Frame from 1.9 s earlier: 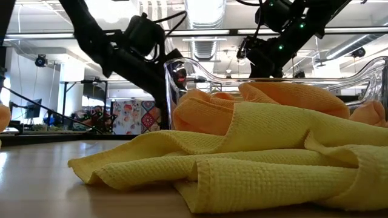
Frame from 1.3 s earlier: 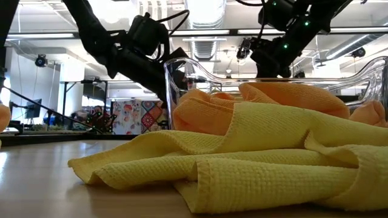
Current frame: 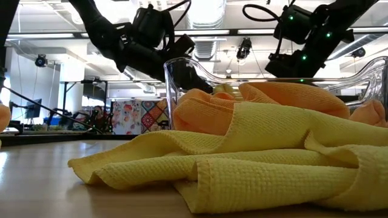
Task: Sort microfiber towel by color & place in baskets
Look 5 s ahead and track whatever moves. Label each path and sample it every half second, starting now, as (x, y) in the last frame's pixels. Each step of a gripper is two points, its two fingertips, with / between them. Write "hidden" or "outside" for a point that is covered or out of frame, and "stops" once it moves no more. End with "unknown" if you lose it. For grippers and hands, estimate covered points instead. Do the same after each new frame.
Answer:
robot's left gripper: (213, 91)/(213, 91) (211, 96)/(211, 96) (208, 102)/(208, 102) (208, 99)/(208, 99) (203, 93)/(203, 92) (197, 90)/(198, 89) (189, 81)/(190, 79) (186, 85)/(188, 84) (186, 85)/(188, 84) (186, 85)/(188, 84) (186, 80)/(187, 77)
robot's right gripper: (274, 107)/(274, 107) (268, 105)/(268, 105) (267, 109)/(267, 109) (266, 100)/(266, 100) (265, 89)/(265, 89) (248, 77)/(248, 77) (219, 85)/(219, 85) (217, 114)/(217, 114) (213, 131)/(213, 131) (214, 127)/(214, 127) (214, 106)/(214, 106)

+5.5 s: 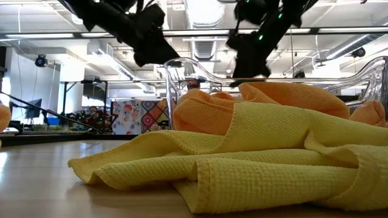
orange microfiber towel: (2, 118) (2, 118) (2, 118) (2, 121) (2, 122) (2, 120) (1, 119) (3, 124) (91, 67) (170, 20) (227, 10)
robot's left gripper: (178, 64)/(180, 61) (135, 68)/(135, 63) (55, 88)/(52, 79) (1, 100)/outside outside (1, 115)/outside outside outside outside outside outside
robot's right gripper: (231, 87)/(231, 87) (253, 44)/(253, 44) (256, 38)/(256, 38) (255, 40)/(255, 40) (253, 52)/(253, 52) (253, 57)/(253, 57) (254, 54)/(254, 54) (256, 51)/(256, 51) (262, 36)/(262, 36) (268, 32)/(268, 32) (276, 22)/(276, 22)

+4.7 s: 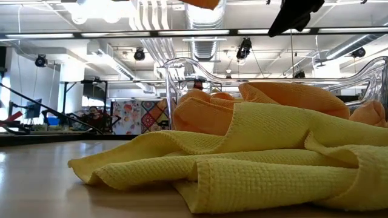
orange microfiber towel: (202, 2) (238, 16) (253, 29) (240, 56) (235, 61) (229, 68) (224, 74) (222, 73) stops
robot's left gripper: outside outside outside (232, 6)/(232, 6) (228, 10)/(228, 10) (202, 39)/(202, 39) (203, 55)/(199, 47) (189, 39)/(177, 18) (171, 43)/(161, 30) (187, 68)/(188, 55) (182, 79)/(187, 68)
robot's right gripper: (270, 34)/(270, 34) (279, 17)/(279, 17) (285, 29)/(285, 29) (280, 25)/(280, 25) (272, 27)/(272, 27) (251, 22)/(251, 22) (231, 43)/(231, 43) (231, 53)/(231, 53) (236, 50)/(236, 50) (237, 41)/(237, 41) (236, 41)/(236, 41)

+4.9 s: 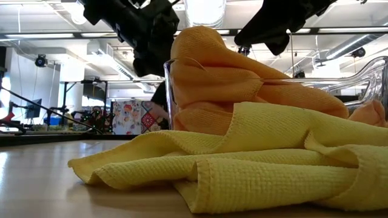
orange microfiber towel: (221, 71) (221, 71) (222, 72) (223, 71) (225, 70) (226, 71) (224, 74) (221, 75) (221, 74) (221, 76) (221, 81)
robot's left gripper: (182, 78)/(187, 68) (175, 84)/(180, 74) (183, 93)/(187, 83) (189, 80)/(189, 79) (198, 59)/(198, 59) (206, 43)/(206, 43) (207, 37)/(207, 37) (199, 40)/(199, 40) (202, 36)/(202, 36) (204, 38)/(203, 36) (202, 35)/(195, 24)
robot's right gripper: (236, 41)/(236, 41) (237, 41)/(237, 41) (237, 42)/(237, 42) (237, 42)/(237, 42) (229, 32)/(229, 32) (217, 51)/(217, 51) (212, 92)/(212, 92) (216, 58)/(216, 58) (221, 13)/(221, 13) (207, 47)/(207, 47) (215, 65)/(215, 65)

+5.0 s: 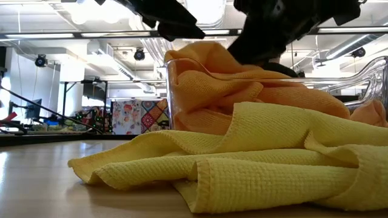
orange microfiber towel: (221, 81) (222, 98) (222, 99) (222, 95) stops
orange microfiber towel: (371, 120) (371, 120) (371, 120) (371, 120) (371, 120) (371, 120) (371, 120) (371, 120) (371, 121) (366, 114) (341, 84)
robot's left gripper: (202, 35)/(195, 24) (201, 31)/(193, 18) (200, 33)/(192, 20) (198, 37)/(191, 25) (195, 42)/(189, 30) (195, 41)/(189, 29) (188, 35)/(180, 23) (169, 20)/(162, 6) (170, 30)/(164, 16) (171, 30)/(165, 16) (173, 27)/(167, 12)
robot's right gripper: (215, 65)/(215, 65) (217, 109)/(217, 109) (217, 110)/(217, 110) (226, 85)/(226, 85) (248, 52)/(246, 58) (319, 62)/(314, 73) outside/(382, 86) outside/(382, 99) outside/(381, 117) (383, 97)/(382, 97) (326, 38)/(326, 38)

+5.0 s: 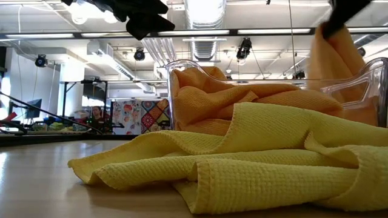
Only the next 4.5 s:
orange microfiber towel: (341, 84) (291, 43) (267, 30) (259, 32) (269, 45) (281, 57) (286, 63) (287, 70) (289, 78) (291, 81)
robot's left gripper: (173, 27)/(167, 12) (173, 25)/(168, 10) (173, 25)/(168, 10) (174, 25)/(168, 9) (181, 26)/(175, 9) (184, 30)/(178, 13) stops
robot's right gripper: (326, 38)/(326, 38) outside outside outside outside (275, 13)/(275, 14) (265, 23)/(265, 23) (259, 22)/(259, 23) (276, 66)/(276, 66) (289, 76)/(287, 79)

